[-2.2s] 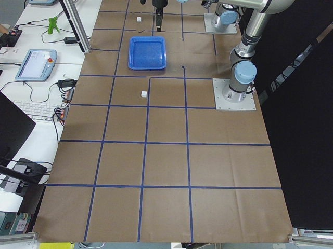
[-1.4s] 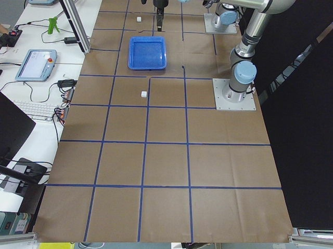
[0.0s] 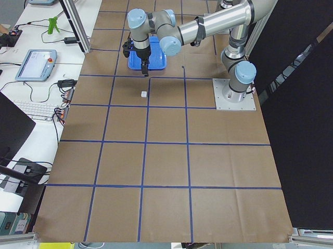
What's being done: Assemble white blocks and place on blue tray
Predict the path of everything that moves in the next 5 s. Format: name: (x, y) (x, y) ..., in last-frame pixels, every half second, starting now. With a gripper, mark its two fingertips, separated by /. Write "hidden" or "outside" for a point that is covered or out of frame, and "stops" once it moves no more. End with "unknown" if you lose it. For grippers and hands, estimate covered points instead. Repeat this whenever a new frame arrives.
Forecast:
small white block: (144, 94) (144, 94) (144, 94) (145, 91) (147, 77) (149, 64) (150, 56) stops
small white block: hidden hidden hidden (139, 19) (139, 19) (139, 19) (139, 19) (140, 19) (140, 19) (139, 14) (137, 7)
robot's left gripper: (146, 78)/(147, 66) (144, 94)/(145, 83) (144, 98)/(145, 89) (143, 97)/(144, 92) (140, 84)/(141, 80) (146, 61)/(149, 58) (148, 57)/(152, 56) (148, 55)/(153, 55) (149, 55)/(154, 55) (148, 56)/(155, 56) (147, 49)/(158, 48)
robot's right gripper: outside outside outside outside (140, 5)/(130, 5) (142, 13)/(132, 13) (145, 17)/(135, 17) (145, 18)/(136, 19) (143, 19)/(139, 19) (141, 15)/(137, 15) (140, 7)/(136, 7)

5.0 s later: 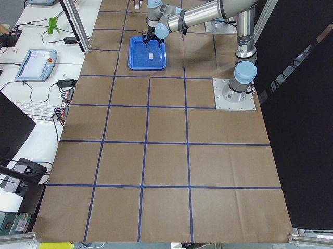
small white block: (137, 7) (139, 17) (141, 27) (144, 36) (147, 44) (149, 50) (150, 51) stops
robot's left gripper: (147, 49)/(158, 48) (153, 37)/(166, 35) (157, 34)/(168, 28) (154, 35)/(157, 26) (154, 36)/(154, 26) (154, 35)/(154, 25) (155, 34)/(156, 24) stops
robot's right gripper: (140, 7)/(136, 7) (144, 13)/(140, 14) (145, 27)/(141, 27) (147, 40)/(143, 40) (150, 48)/(145, 48) (152, 51)/(148, 51) (154, 52)/(149, 52) stops

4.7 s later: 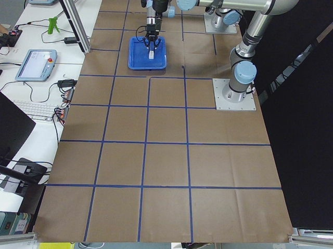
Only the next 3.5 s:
robot's right gripper: (155, 53)/(150, 53) (155, 53)/(150, 53) (155, 53)/(149, 53) (153, 49)/(143, 48) (149, 39)/(138, 37) (152, 25)/(143, 22) (158, 11)/(151, 6) outside

